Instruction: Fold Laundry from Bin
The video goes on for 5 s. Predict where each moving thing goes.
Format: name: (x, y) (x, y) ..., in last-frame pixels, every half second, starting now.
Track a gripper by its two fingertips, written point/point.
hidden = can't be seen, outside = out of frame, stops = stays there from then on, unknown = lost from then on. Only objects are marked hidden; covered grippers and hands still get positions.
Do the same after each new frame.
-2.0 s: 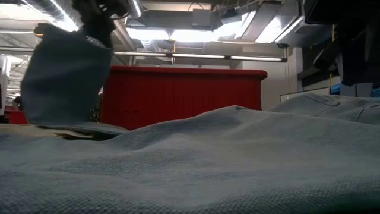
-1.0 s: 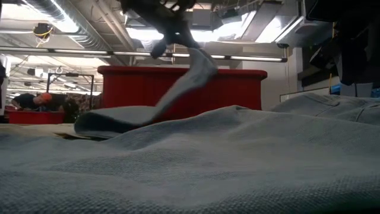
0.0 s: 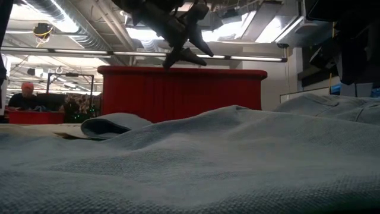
light blue jeans: (198, 157) (198, 157) (198, 157) (198, 157) (198, 157) (198, 157) (198, 157) (190, 145) (176, 122) (177, 121) (177, 119)
left gripper: (213, 56)/(206, 65) (165, 67)/(156, 77) (99, 67)/(93, 73) outside outside outside outside outside outside outside outside
right gripper: (346, 86)/(353, 84) (346, 86)/(353, 84) (346, 86)/(352, 84) (346, 86)/(352, 84) (346, 86)/(352, 84) (346, 86)/(352, 84) (346, 86)/(352, 84) (339, 80)/(346, 78) (321, 66)/(330, 67) (288, 63)/(304, 75) (276, 69)/(292, 85)

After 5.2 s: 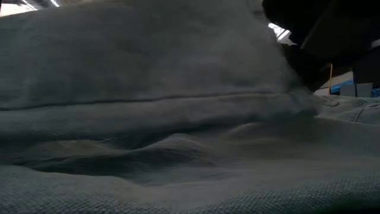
light blue jeans: (177, 118) (191, 124) (205, 130) (215, 138) (206, 150) (198, 159) (199, 160) (198, 161) (196, 164) stops
left gripper: outside outside outside (243, 20)/(240, 24) (225, 36)/(221, 40) (183, 56)/(177, 60) (63, 107)/(56, 109) (12, 150)/(5, 152) outside outside outside
right gripper: (277, 74)/(291, 89) outside outside outside outside (359, 88)/(368, 91) (355, 81)/(363, 80) outside outside outside outside

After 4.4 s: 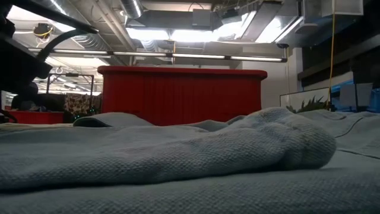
left gripper: outside outside (39, 59)/(35, 63) (83, 79)/(79, 82) (126, 99)/(123, 101) (90, 128)/(84, 128) (78, 130)/(72, 130) (86, 109)/(80, 109) (95, 89)/(89, 89) (102, 77)/(95, 77) (104, 97)/(94, 97)
right gripper: outside outside outside outside (315, 67)/(334, 68) (309, 120)/(321, 120) (310, 122)/(321, 122) (303, 118)/(314, 119) (296, 115)/(308, 116) (290, 112)/(303, 114) (290, 112)/(303, 114)

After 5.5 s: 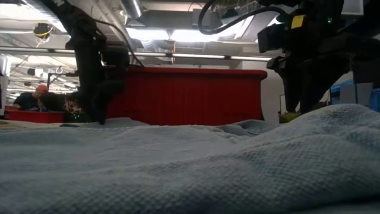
light blue jeans: (196, 165) (196, 165) (194, 161) (193, 158) (196, 157) (200, 157) (205, 158) (207, 157) stops
left gripper: (103, 124)/(94, 122) (107, 123)/(103, 122) (131, 94)/(128, 94) (163, 58)/(159, 60) (199, 37)/(195, 41) (249, 32)/(246, 37) (297, 44)/(294, 48) (318, 51)/(315, 56) (324, 53)/(321, 57) (329, 58)/(326, 63) (338, 55)/(333, 64)
right gripper: (290, 112)/(304, 115) (290, 112)/(304, 115) (288, 102)/(301, 102) (280, 61)/(291, 57) (282, 20)/(293, 15) outside outside outside outside outside outside

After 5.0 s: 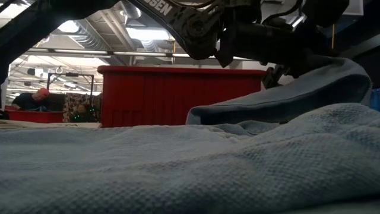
light blue jeans: (208, 158) (199, 163) (199, 163) (199, 163) (199, 163) (199, 163) (199, 163) (205, 161) (203, 163) stops
left gripper: (338, 55)/(333, 64) (330, 32)/(316, 55) (292, 34)/(289, 46) (261, 33)/(256, 43) (250, 30)/(246, 39) (254, 24)/(250, 34) (255, 23)/(251, 34) (238, 21)/(235, 33) (237, 56)/(233, 63) (236, 94)/(231, 97) (238, 120)/(233, 121)
right gripper: outside outside outside (365, 80)/(375, 82) (363, 91)/(375, 93) (360, 109)/(374, 111) (362, 112)/(369, 112) (362, 85)/(368, 84) (371, 90)/(375, 90) (377, 93)/(379, 93) (370, 91)/(378, 92)

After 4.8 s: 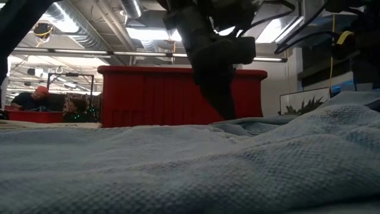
left gripper: (236, 121)/(232, 121) (240, 119)/(235, 120) (242, 118)/(238, 120) (242, 130)/(238, 130) (247, 115)/(241, 117) (246, 114)/(241, 116) (244, 117)/(239, 119) (240, 120)/(235, 121) (235, 121)/(230, 122) (216, 62)/(209, 68) outside
right gripper: (377, 94)/(379, 94) (359, 86)/(375, 88) (374, 97)/(379, 97) (375, 95)/(379, 97) (375, 95)/(379, 96) (366, 99)/(371, 100) (355, 104)/(361, 104) (346, 107)/(352, 107) (340, 106)/(346, 106) (312, 87)/(319, 84) (320, 66)/(329, 59)

